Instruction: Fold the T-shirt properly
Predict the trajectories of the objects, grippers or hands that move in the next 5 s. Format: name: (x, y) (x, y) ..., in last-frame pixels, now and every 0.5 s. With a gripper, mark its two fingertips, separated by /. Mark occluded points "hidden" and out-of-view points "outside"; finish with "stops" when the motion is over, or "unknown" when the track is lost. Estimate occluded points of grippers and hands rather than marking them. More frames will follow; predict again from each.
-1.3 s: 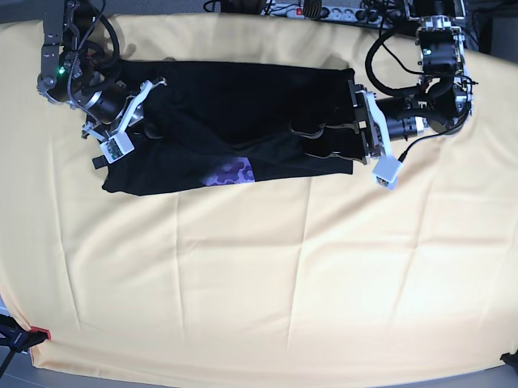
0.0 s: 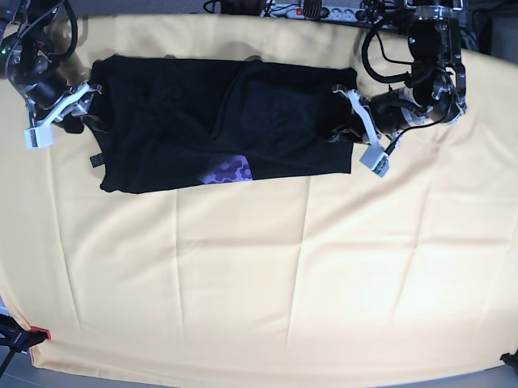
black T-shirt with colorful print: (223, 123) (223, 123) (226, 123) (169, 145) (203, 142) (236, 139) (242, 135) (248, 130) (247, 129) (250, 134) (254, 141)
robot's left gripper: (316, 140)/(316, 140) (316, 140)/(316, 140) (314, 148)/(314, 148) (367, 171)/(367, 170) (367, 162)/(366, 162) (363, 155)/(363, 155) (366, 157)/(358, 153) (323, 120)/(323, 119) (256, 67)/(255, 66) (269, 104)/(269, 104) (286, 178)/(286, 177)
robot's right gripper: (110, 131)/(85, 135) (138, 125)/(124, 127) (154, 129)/(152, 129) (93, 170)/(89, 171) (170, 152)/(167, 155) (274, 134)/(260, 148) (333, 115)/(308, 163) (264, 183)/(264, 184) (222, 214)/(221, 215) (218, 176)/(218, 177) (227, 112)/(227, 113)

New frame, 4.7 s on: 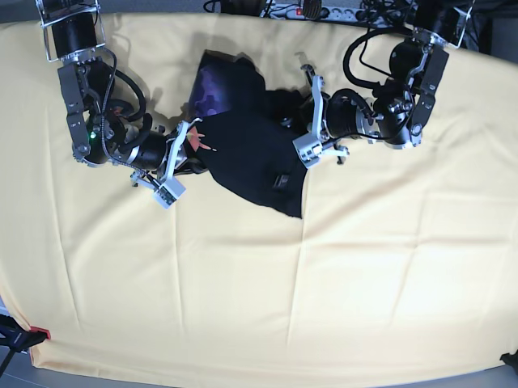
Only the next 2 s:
black T-shirt with colorful print: (251, 136) (255, 145) (259, 152) stops
robot's left gripper: (273, 125)/(272, 125) (294, 194)/(294, 193) (339, 217)/(339, 216) (369, 126)/(369, 126) outside
robot's right gripper: (217, 157)/(217, 158) (223, 119)/(222, 120) (177, 152)/(177, 153) (134, 88)/(133, 89) outside

